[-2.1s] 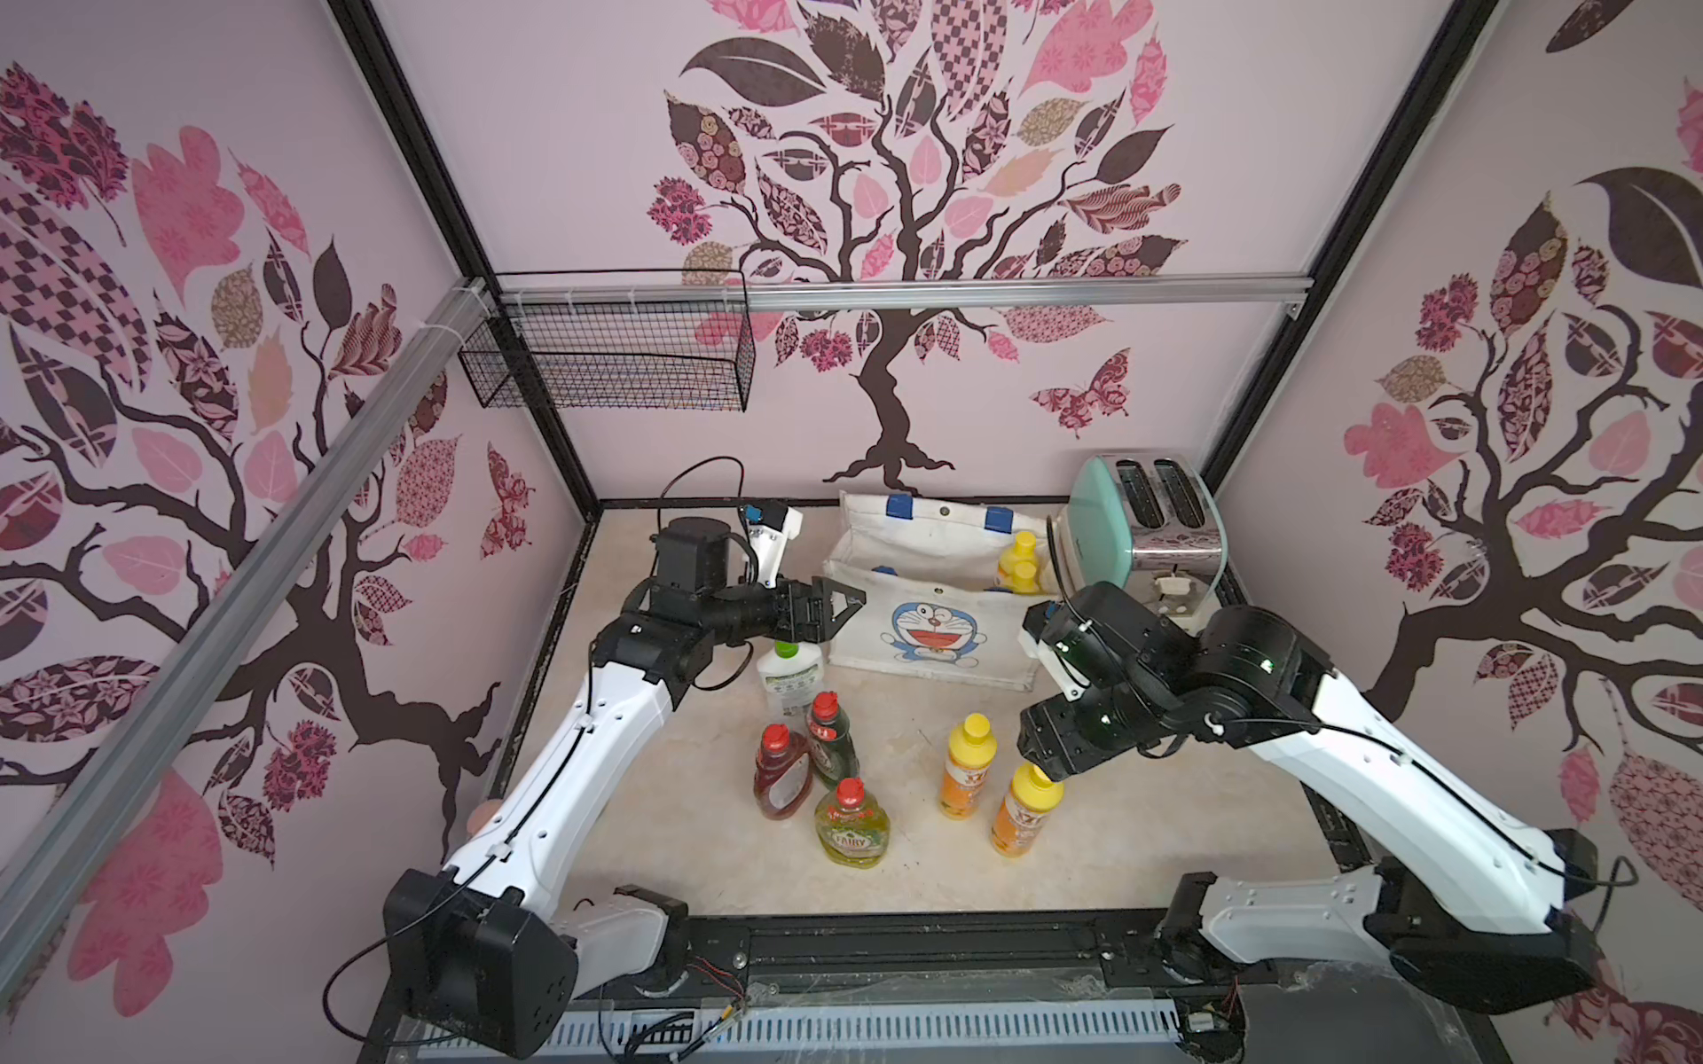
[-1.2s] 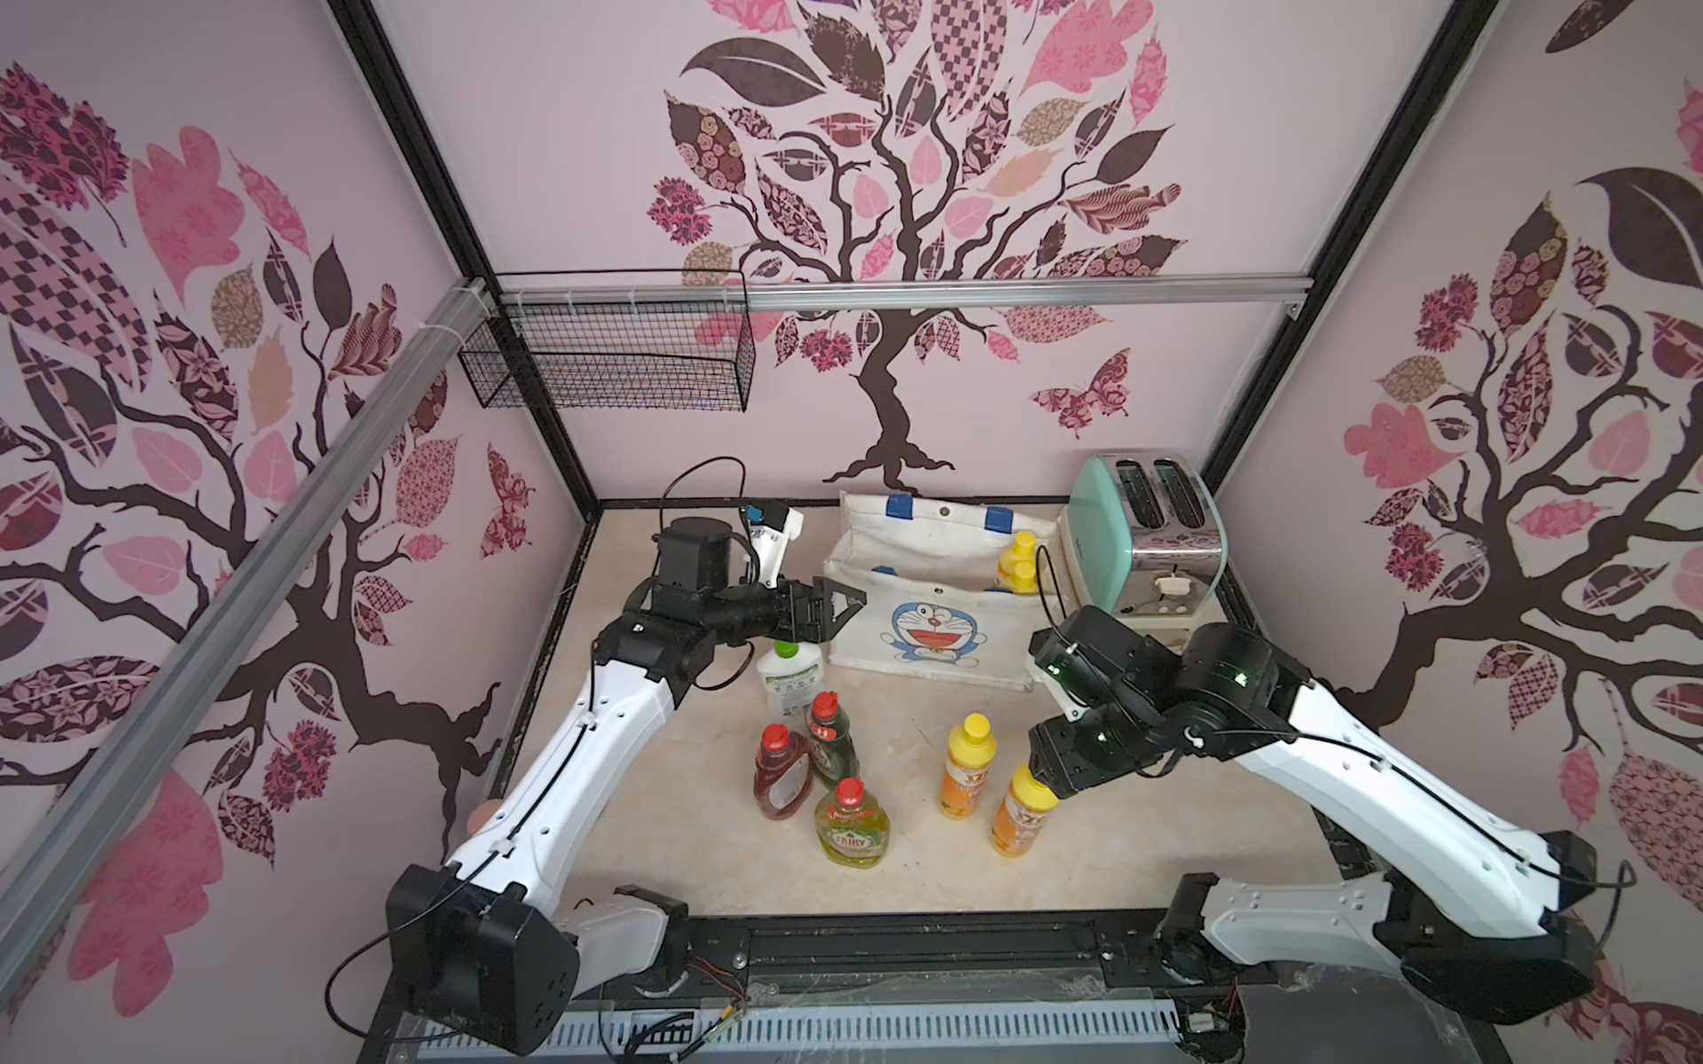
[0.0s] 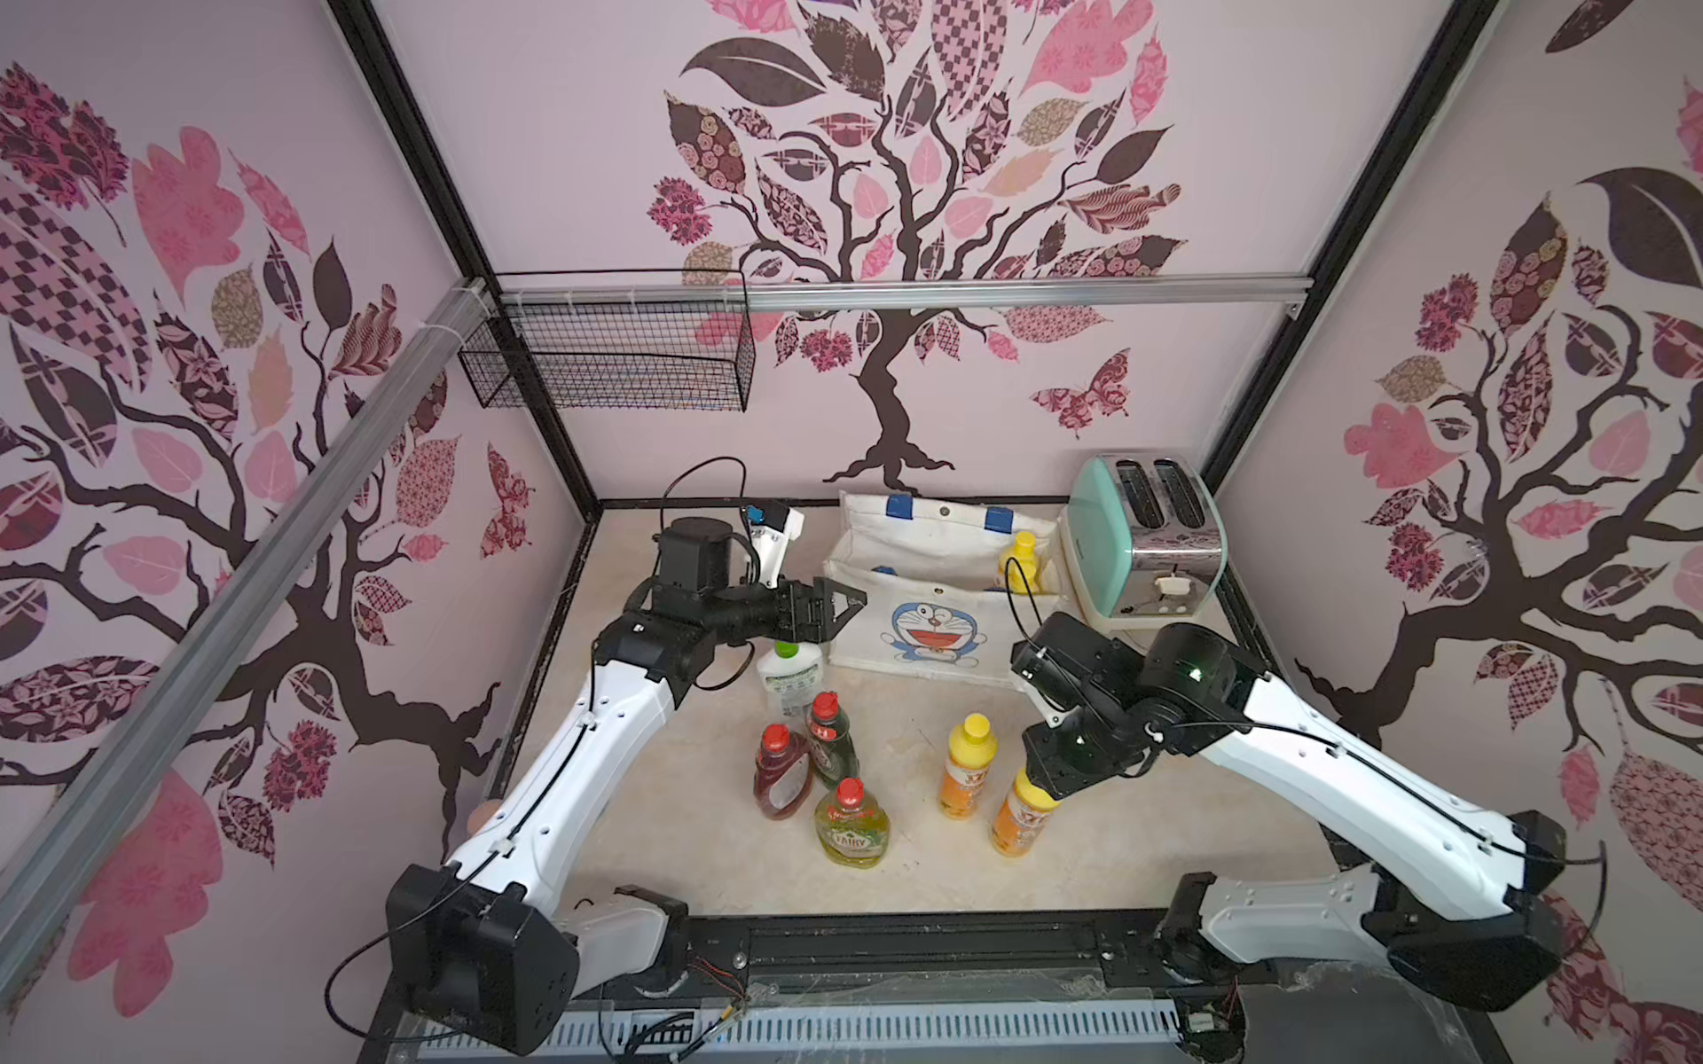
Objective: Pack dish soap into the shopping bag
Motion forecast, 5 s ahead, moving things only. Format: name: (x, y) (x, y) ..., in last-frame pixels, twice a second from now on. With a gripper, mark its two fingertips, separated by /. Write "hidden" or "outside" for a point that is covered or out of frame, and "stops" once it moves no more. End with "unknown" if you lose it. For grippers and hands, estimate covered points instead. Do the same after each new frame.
orange dish soap bottle with yellow cap: (1025, 809) (1025, 806) (1014, 739) (986, 701) (972, 690) stops
robot's right gripper: (1031, 779)/(1056, 769) (1031, 765)/(1053, 756) (1015, 708)/(1038, 698) (982, 666)/(1003, 656) (964, 656)/(988, 644) (949, 649)/(991, 629) (968, 650)/(1006, 634) (966, 647)/(1001, 631) (953, 650)/(985, 635) stops

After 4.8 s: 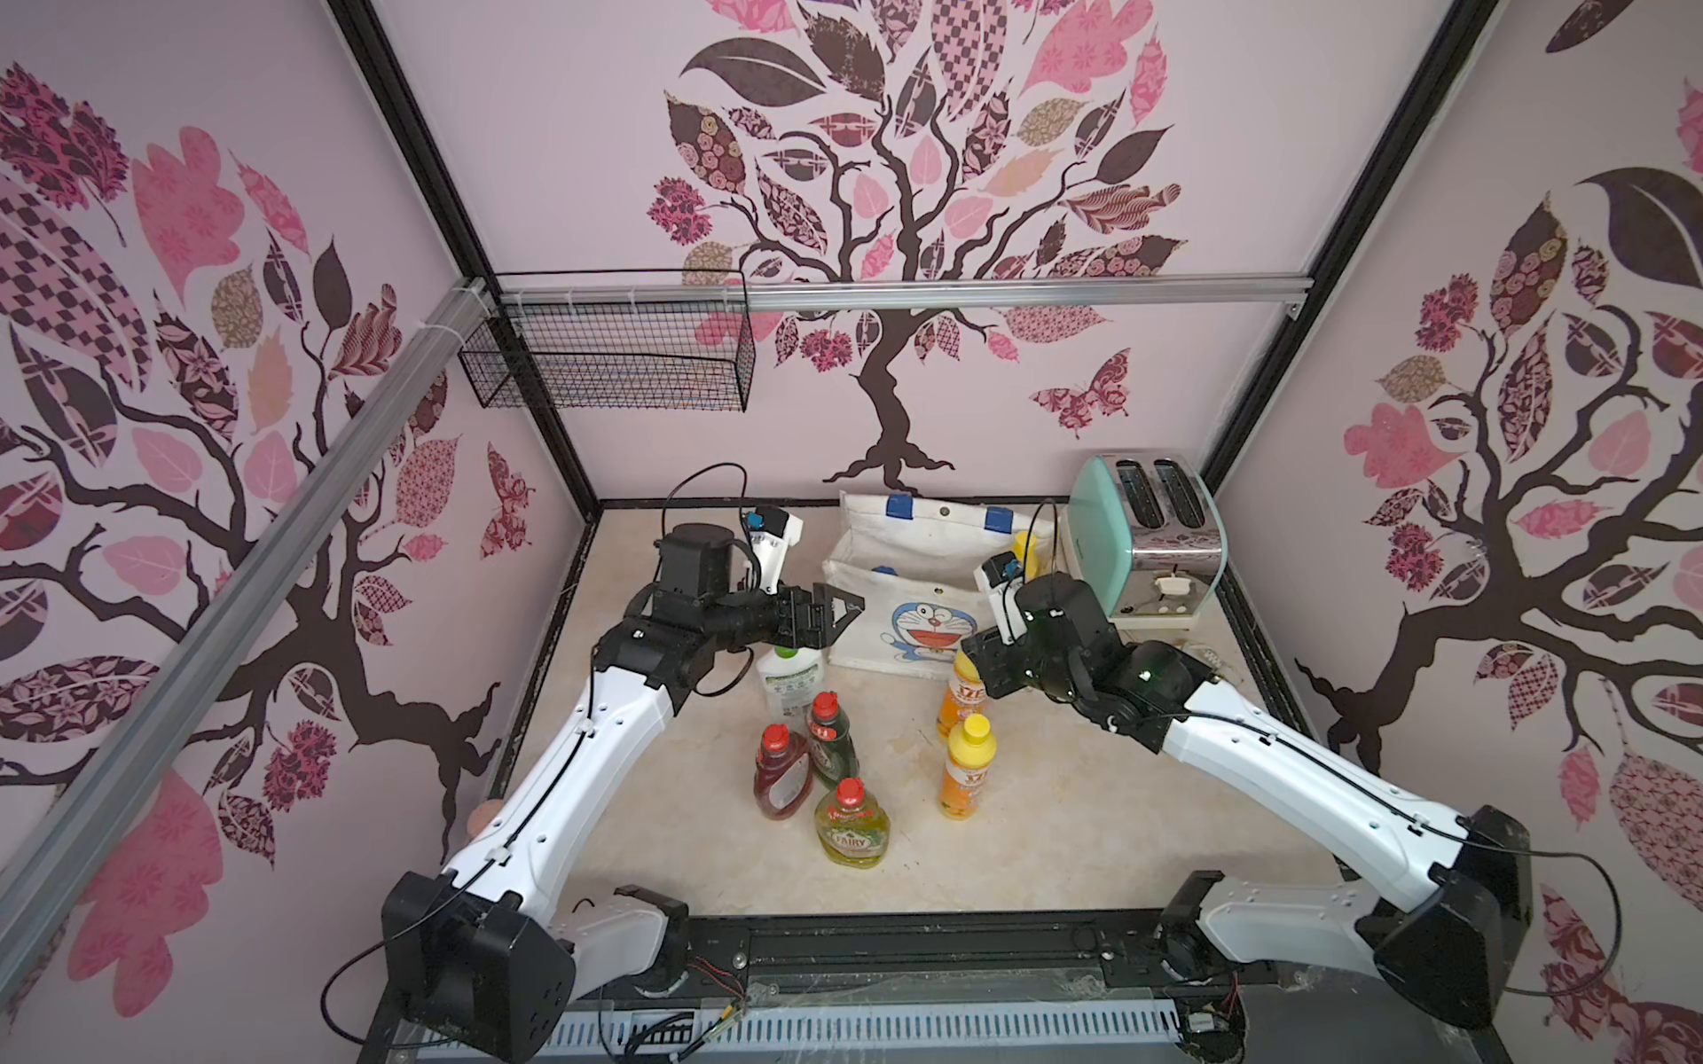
orange dish soap bottle with yellow cap: (963, 689) (961, 689) (969, 678) (965, 637) (953, 583) (948, 554) (956, 520) (973, 503) (978, 516) (980, 535) (981, 553)
robot's left gripper: (812, 598)/(863, 604) (811, 599)/(862, 605) (812, 599)/(863, 605) (815, 594)/(865, 601) (846, 609)/(897, 620) stops
robot's right gripper: (962, 647)/(981, 639) (960, 644)/(979, 636) (964, 632)/(984, 624) (963, 576)/(984, 568) (946, 515)/(968, 506) (940, 477)/(963, 468) (948, 445)/(972, 437) (968, 415)/(993, 406) (969, 453)/(991, 445) (974, 483)/(994, 478) (975, 504)/(994, 500)

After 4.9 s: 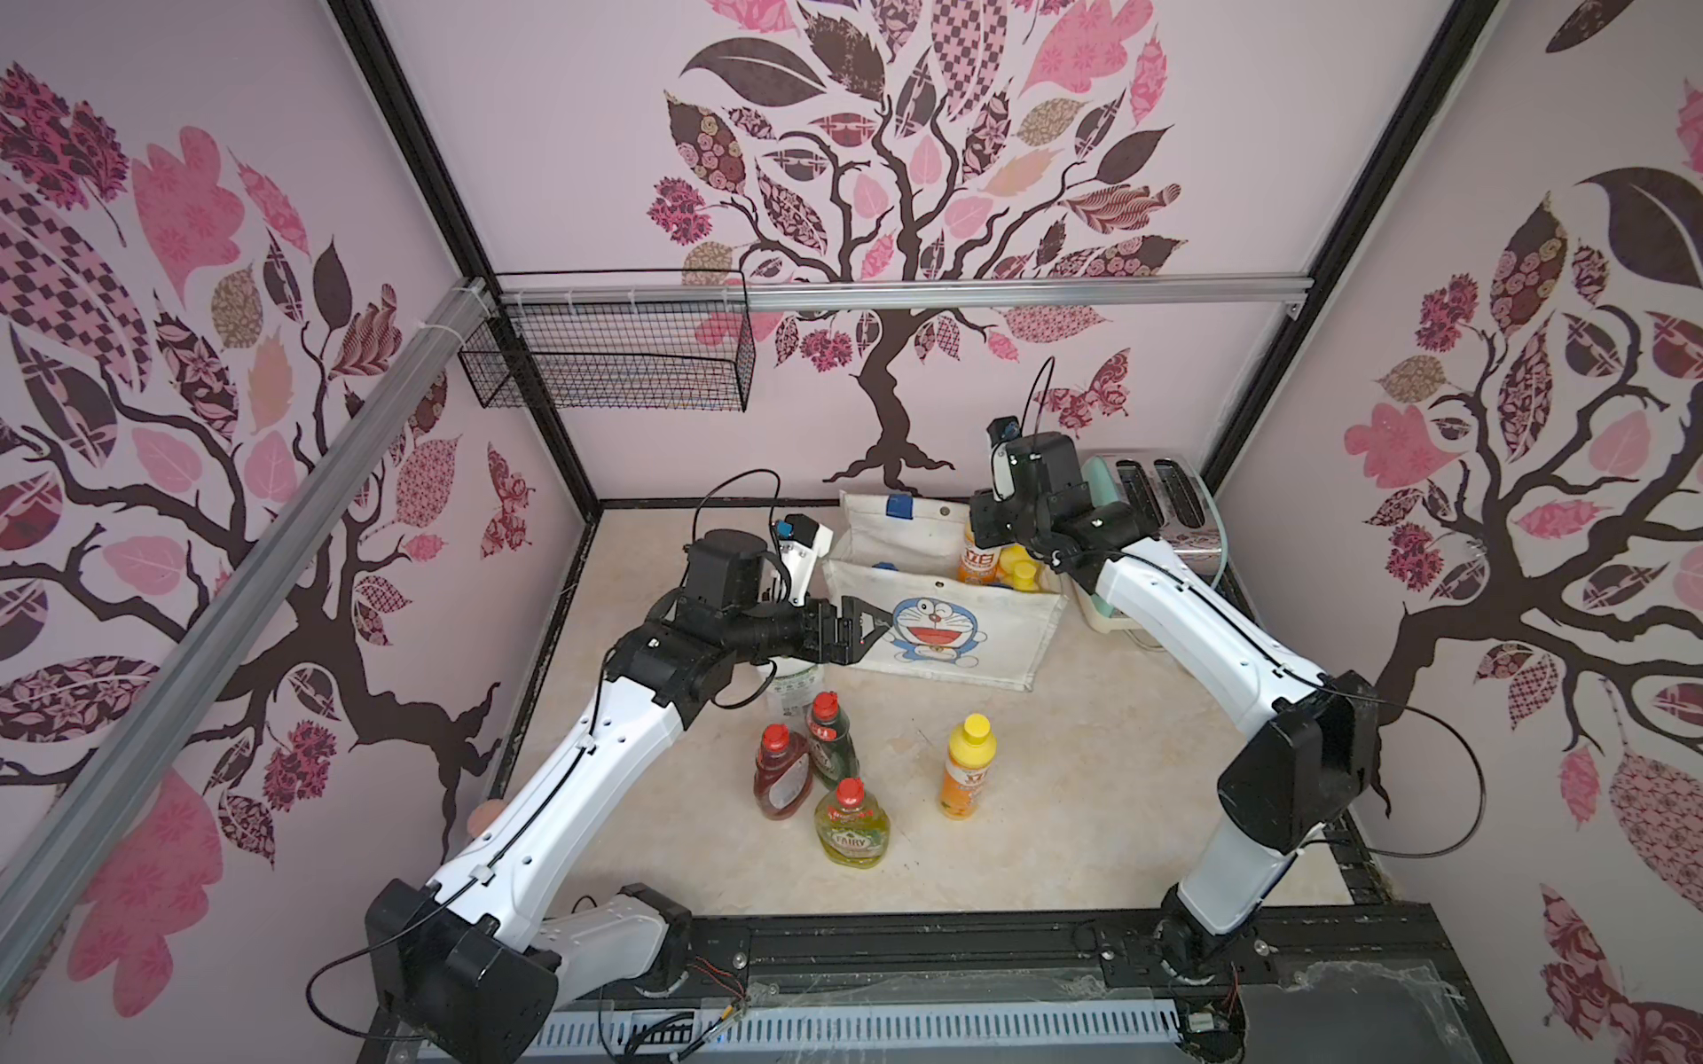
robot's right gripper: (975, 503)/(995, 499) (971, 511)/(991, 507) (968, 526)/(986, 522) (968, 524)/(986, 521) (970, 512)/(999, 506) (972, 509)/(1018, 500) (975, 637)/(1017, 603) (976, 712)/(1006, 672) (963, 736)/(989, 691) (962, 760)/(989, 715) (956, 741)/(981, 704)

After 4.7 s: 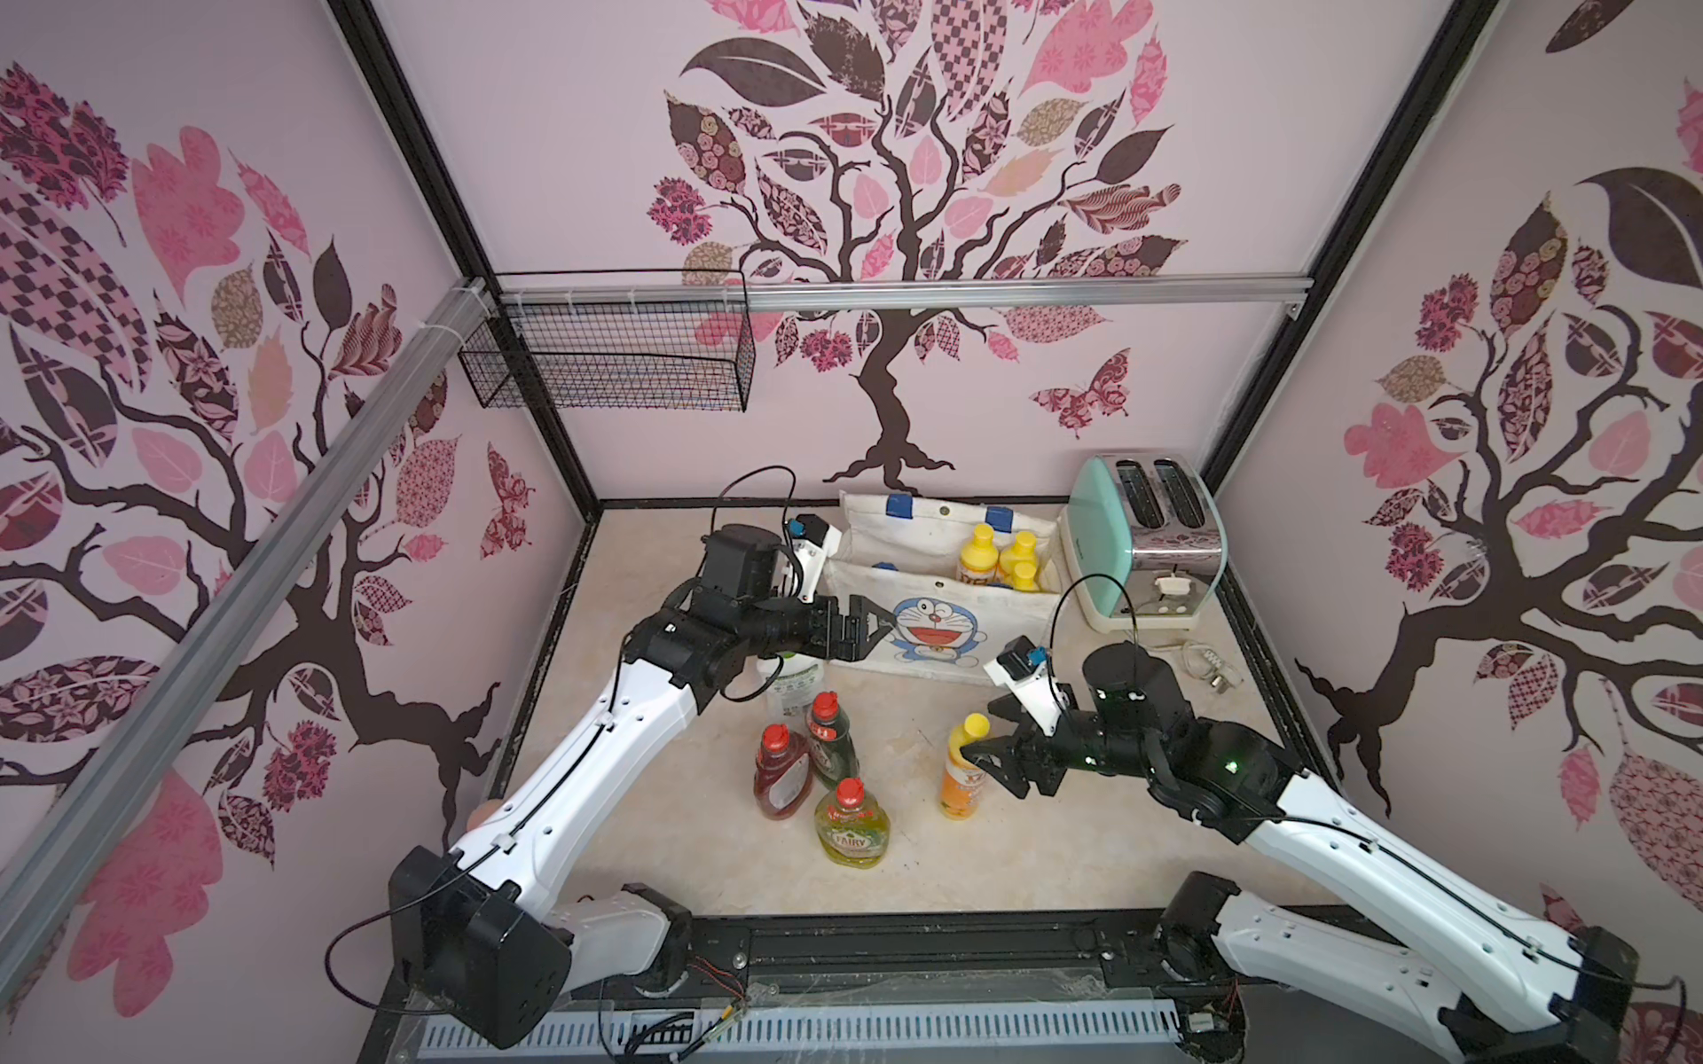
orange dish soap bottle with yellow cap: (968, 763) (968, 763) (968, 763) (966, 759) (981, 730) (987, 684) (985, 650) (971, 604) (957, 561) (972, 530) (986, 518)
robot's right gripper: (962, 753)/(989, 711) (953, 738)/(977, 702) (956, 734)/(974, 708) (960, 710)/(974, 695) (973, 679)/(989, 666) (976, 628)/(995, 616) (975, 582)/(995, 571) (957, 538)/(979, 526) (938, 485)/(960, 474) (960, 442)/(983, 432) (970, 432)/(994, 423)

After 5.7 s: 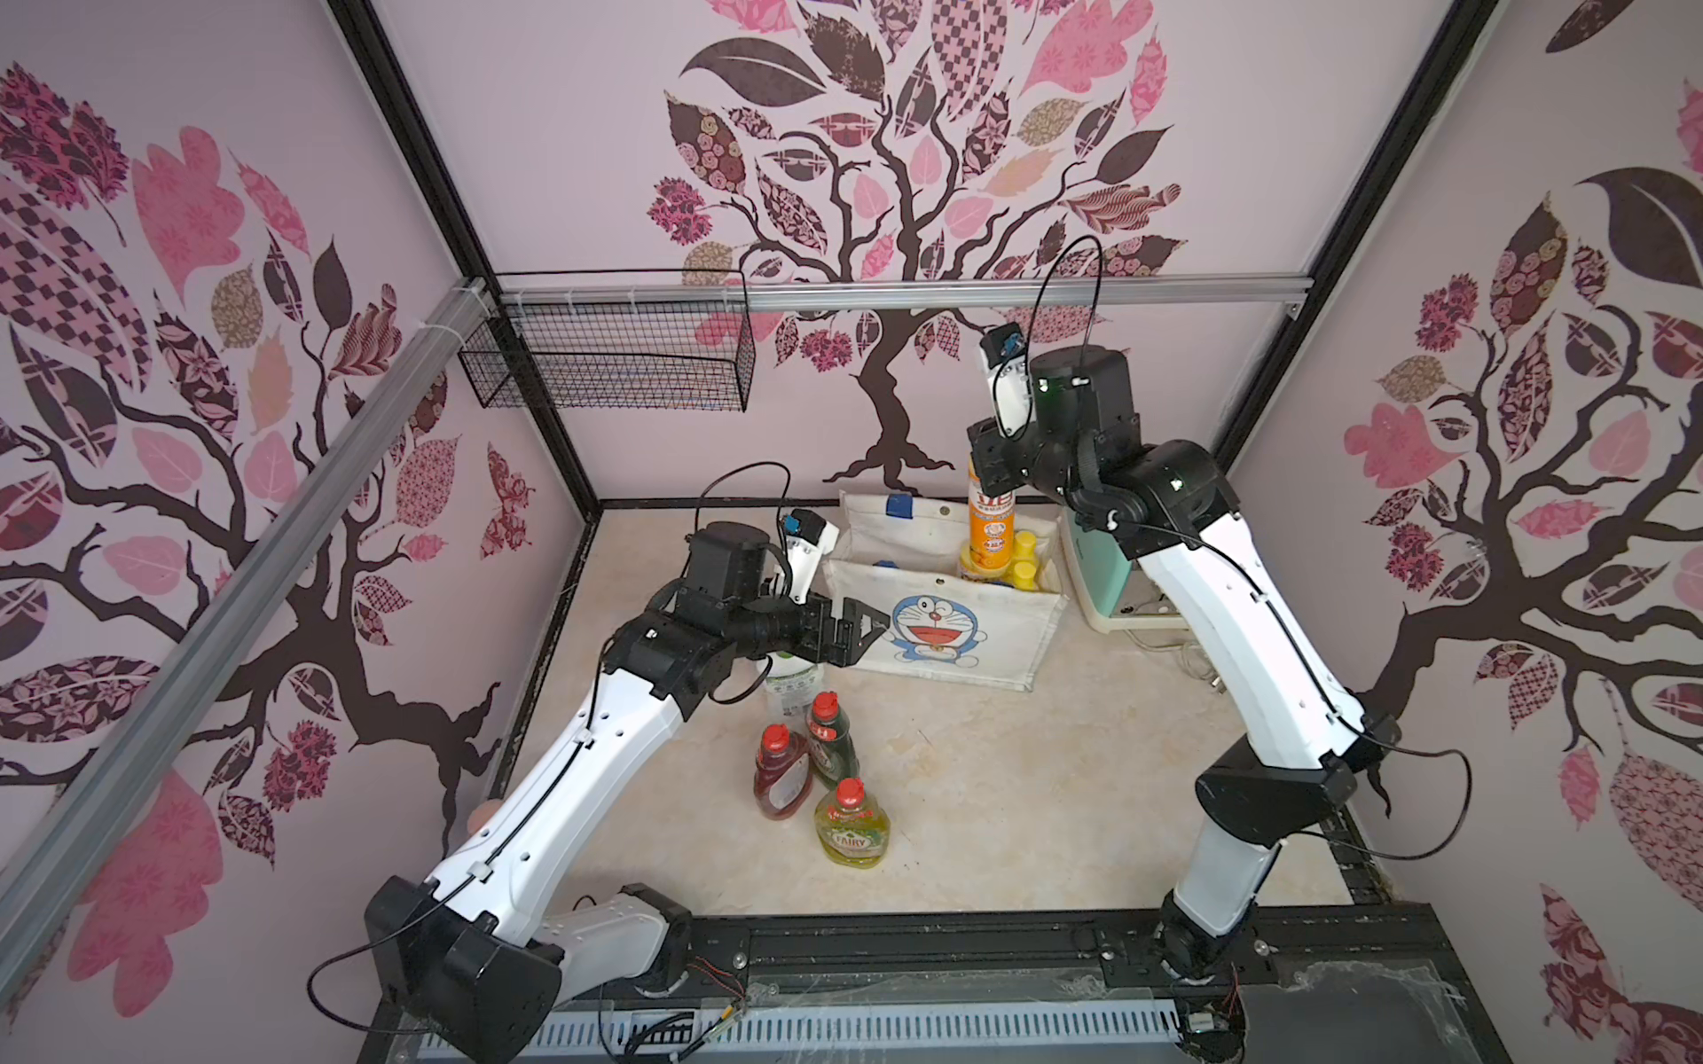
orange dish soap bottle with yellow cap: (990, 513) (967, 537) (973, 567) (977, 580) hidden hidden hidden hidden (977, 588) stops
robot's left gripper: (831, 605)/(888, 622) (831, 605)/(887, 623) (828, 604)/(885, 622) (828, 610)/(884, 627) (827, 613)/(883, 630) (827, 612)/(883, 630) (827, 613)/(883, 631) (826, 616)/(883, 633) (826, 616)/(883, 633) (826, 616)/(883, 633) (796, 602)/(852, 605)
robot's right gripper: (970, 432)/(993, 422) (947, 458)/(969, 449) (948, 507)/(968, 498) (959, 522)/(979, 513) (965, 532)/(985, 526) (967, 535)/(986, 529) (965, 548)/(984, 543) (966, 553)/(986, 548) (970, 543)/(1000, 535) (968, 542)/(1005, 532) (948, 554)/(997, 531)

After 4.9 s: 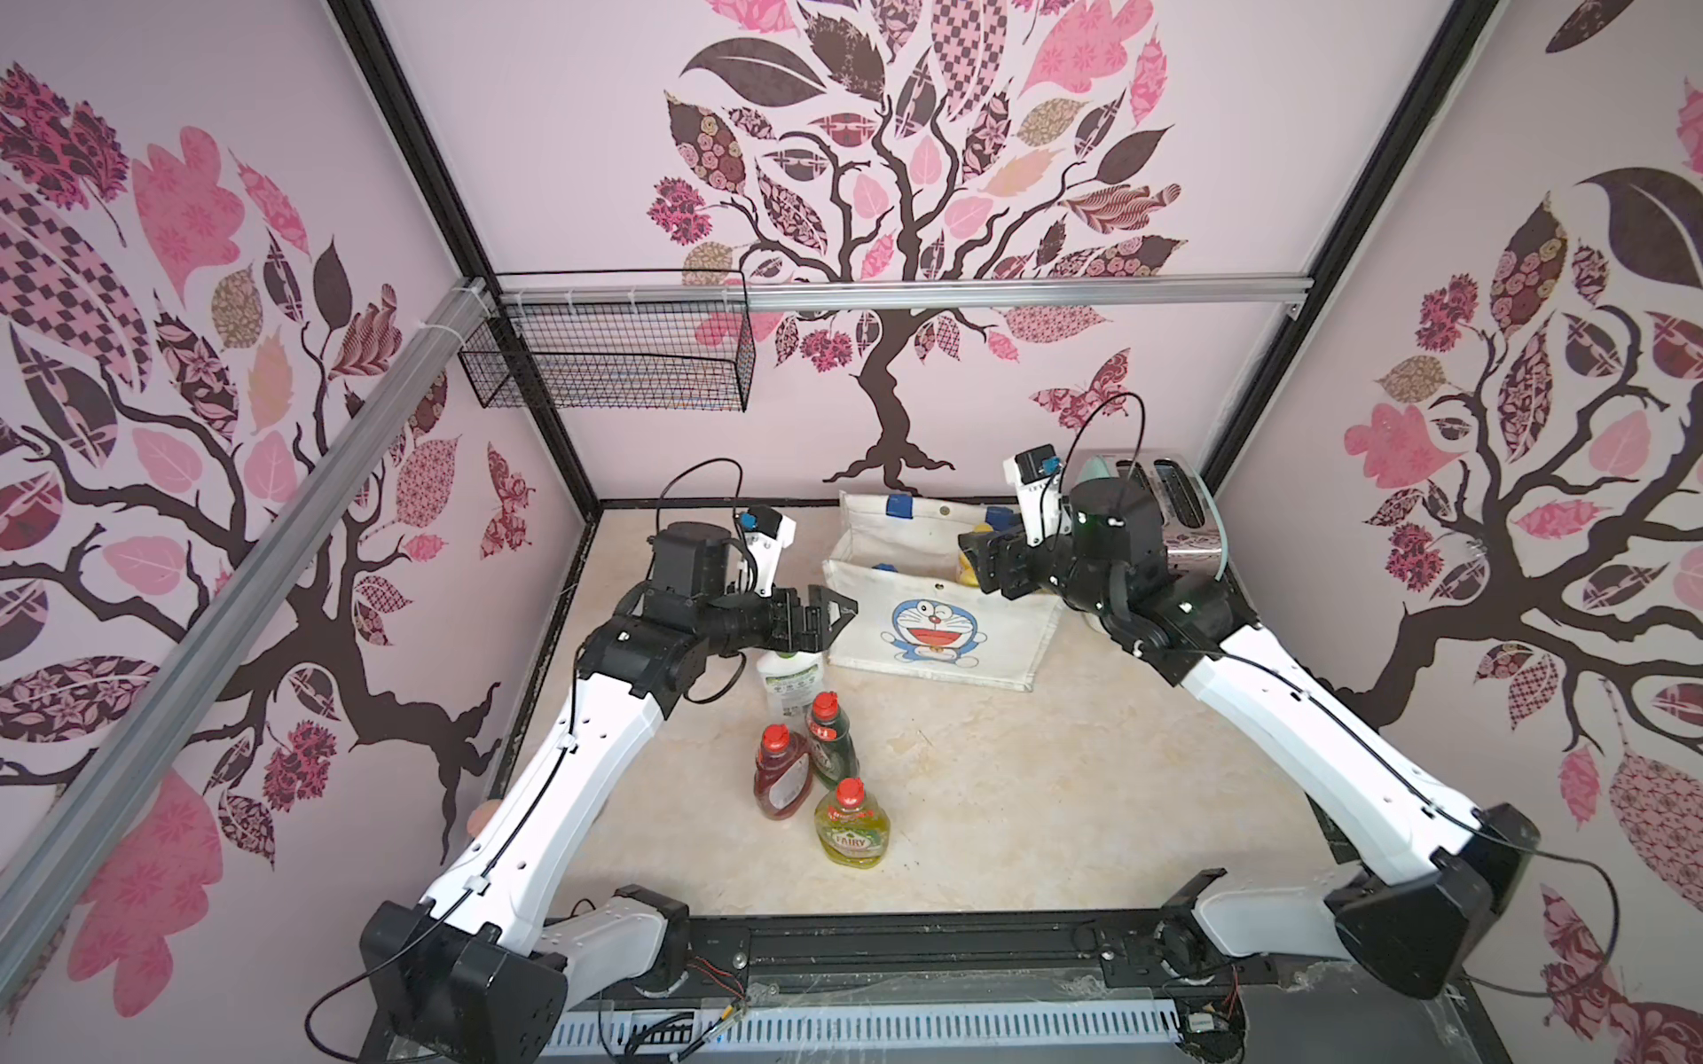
yellow-green dish soap bottle with red cap: (851, 825) (851, 825) (851, 825) (851, 825) (851, 825) (851, 825) (851, 825) (854, 825) (873, 803) (891, 748) (899, 678)
robot's left gripper: (801, 603)/(857, 609) (792, 598)/(849, 601) (775, 614)/(834, 618) (769, 628)/(829, 631) (769, 627)/(829, 631) (771, 628)/(831, 632) (771, 625)/(831, 630) (771, 625)/(831, 630) (771, 625)/(831, 630) (778, 623)/(837, 629) (781, 607)/(840, 614)
robot's right gripper: (957, 541)/(1007, 523) (901, 721)/(932, 664) (879, 824)/(898, 755) (848, 824)/(870, 760) (836, 820)/(859, 765) (833, 815)/(852, 769) (832, 814)/(848, 776) (836, 794)/(848, 768) (854, 771)/(868, 750) (868, 721)/(885, 700) (881, 620)/(902, 602)

